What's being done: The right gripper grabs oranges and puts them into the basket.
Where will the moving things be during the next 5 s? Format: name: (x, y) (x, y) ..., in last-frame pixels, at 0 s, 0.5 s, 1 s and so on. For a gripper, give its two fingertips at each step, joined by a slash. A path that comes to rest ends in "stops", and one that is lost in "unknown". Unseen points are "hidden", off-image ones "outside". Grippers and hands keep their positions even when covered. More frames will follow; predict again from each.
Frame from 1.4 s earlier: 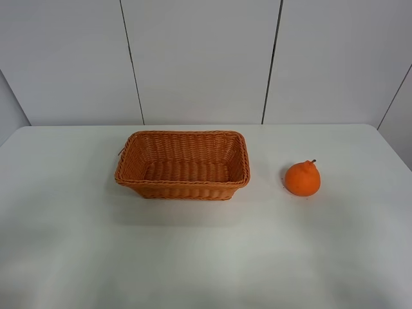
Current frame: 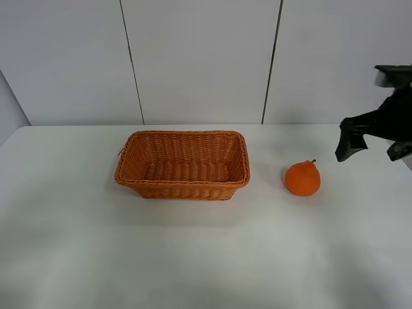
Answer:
orange with stem: (303, 179) (303, 179) (303, 179) (303, 178) (312, 146) (293, 131) (252, 143) (210, 155) (192, 161) (193, 164) (193, 164)
black robot gripper: (340, 161)/(392, 160) (303, 160)/(345, 157) (289, 177)/(327, 175) (295, 183)/(320, 178) (310, 151)/(327, 142) (290, 136)/(306, 127) (248, 148)/(262, 139) (205, 160)/(218, 151) (190, 150)/(210, 141) (196, 124)/(230, 114) (275, 102)/(312, 100)

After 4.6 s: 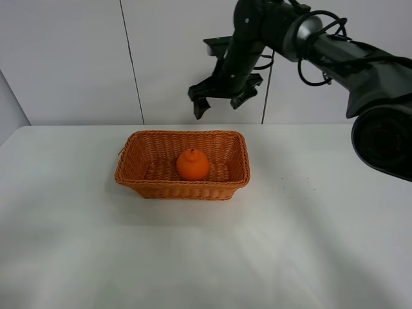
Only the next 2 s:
black robot gripper: (198, 118)/(234, 108) (282, 102)/(320, 101) (309, 109)/(350, 109) (313, 120)/(356, 120) outside

